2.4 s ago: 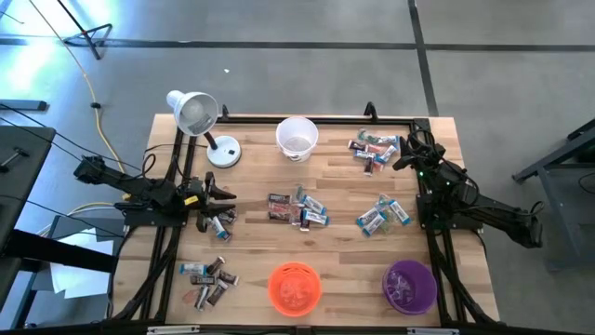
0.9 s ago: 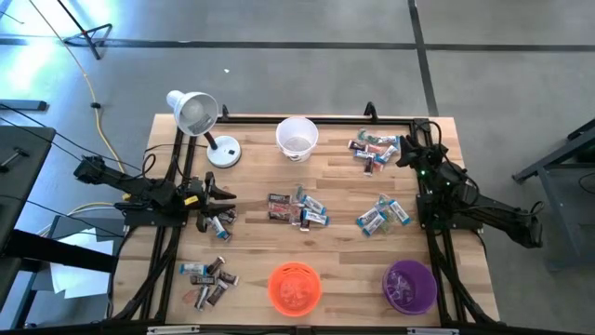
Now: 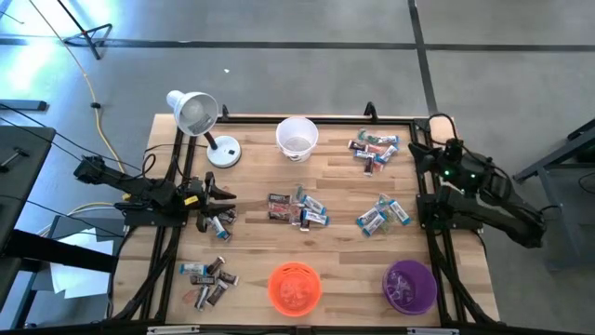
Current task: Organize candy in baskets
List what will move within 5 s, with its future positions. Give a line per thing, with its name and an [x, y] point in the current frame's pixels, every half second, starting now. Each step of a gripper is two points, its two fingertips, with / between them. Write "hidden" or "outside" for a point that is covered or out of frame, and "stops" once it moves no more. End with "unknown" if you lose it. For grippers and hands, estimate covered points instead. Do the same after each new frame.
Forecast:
robot's left gripper: [236, 199]/[235, 207] [236, 199]/[235, 206] [236, 199]/[235, 207] [236, 199]/[235, 206] [236, 199]/[235, 206] [236, 195]/[236, 203] [227, 170]/[228, 175] [222, 161]/[222, 165] [212, 149]/[212, 153] [223, 145]/[225, 150] [243, 166]/[246, 171]
robot's right gripper: [408, 145]/[413, 143] [404, 155]/[409, 152] [404, 155]/[409, 153] [405, 152]/[410, 151] [400, 138]/[406, 136] [396, 129]/[402, 126] [383, 130]/[390, 127] [381, 127]/[388, 125] [378, 134]/[384, 132] [380, 138]/[386, 135] [394, 156]/[401, 149]

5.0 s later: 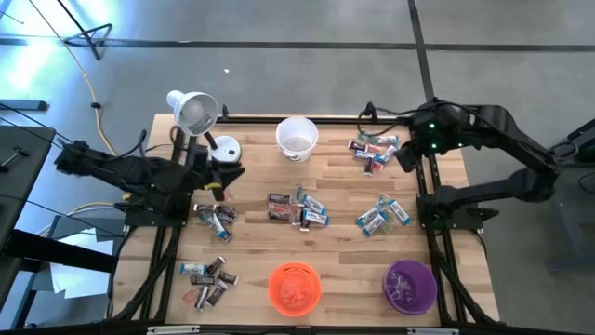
robot's left gripper: [243, 166]/[246, 171] [244, 184]/[247, 189] [247, 164]/[251, 166] [254, 159]/[257, 161] [239, 156]/[241, 159] [233, 155]/[235, 157] [228, 155]/[231, 158] [220, 153]/[223, 156] [216, 148]/[219, 151] stops
robot's right gripper: [394, 156]/[401, 149] [392, 167]/[398, 157] [394, 145]/[404, 140] [394, 146]/[403, 141] [378, 153]/[386, 150] [380, 143]/[389, 141] [372, 156]/[381, 153] [367, 160]/[375, 156] [366, 172]/[374, 171] [364, 168]/[372, 168] [370, 168]/[371, 168]

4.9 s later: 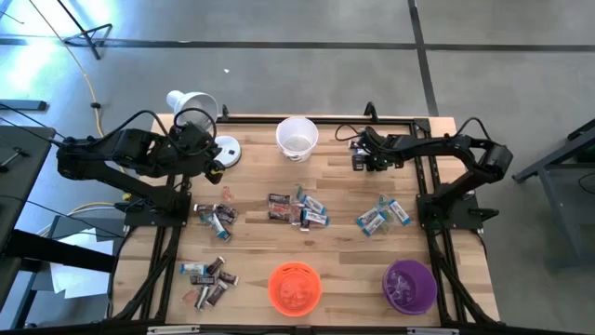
robot's left gripper: [218, 145]/[221, 148] [218, 145]/[221, 148] [217, 143]/[220, 146] [222, 143]/[225, 146] [234, 153]/[237, 155] [239, 159]/[242, 162] [239, 159]/[242, 162] [236, 146]/[238, 149] [218, 122]/[221, 124] [211, 115]/[214, 117] [207, 111]/[211, 113]
robot's right gripper: [370, 167]/[370, 166] [368, 173]/[369, 173] [364, 178]/[364, 178] [367, 204]/[367, 204] [406, 272]/[406, 272] [421, 285]/[423, 284] [414, 268]/[422, 264] [394, 200]/[402, 197] [383, 177]/[391, 172] [375, 172]/[381, 168] [380, 167]/[383, 160]

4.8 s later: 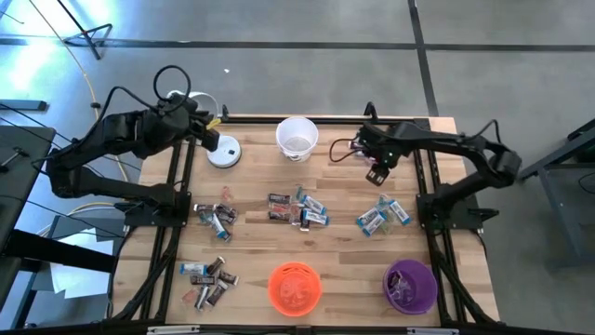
pink candy in clear wrapper: [376, 162] hidden hidden hidden hidden [353, 137] [324, 123] [304, 123] [297, 142] [296, 147] [296, 147]
robot's right gripper: [380, 172]/[384, 165] [375, 162]/[378, 155] [374, 166]/[378, 160] [375, 166]/[376, 163] [381, 166]/[382, 166] [360, 149]/[360, 149] [319, 124]/[319, 124] [302, 127]/[302, 126] [296, 130]/[300, 127] [334, 143]/[339, 138] [360, 159]/[365, 153]

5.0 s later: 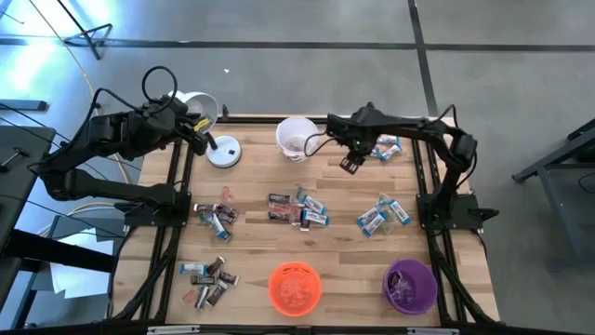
robot's right gripper: [360, 159]/[365, 153] [362, 158]/[366, 153] [362, 155]/[366, 149] [374, 153]/[377, 146] [386, 153]/[389, 147] [386, 147]/[391, 141] [387, 152]/[394, 149] [385, 154]/[393, 155] [387, 152]/[394, 155] [390, 153]/[396, 156] [393, 155]/[393, 155]

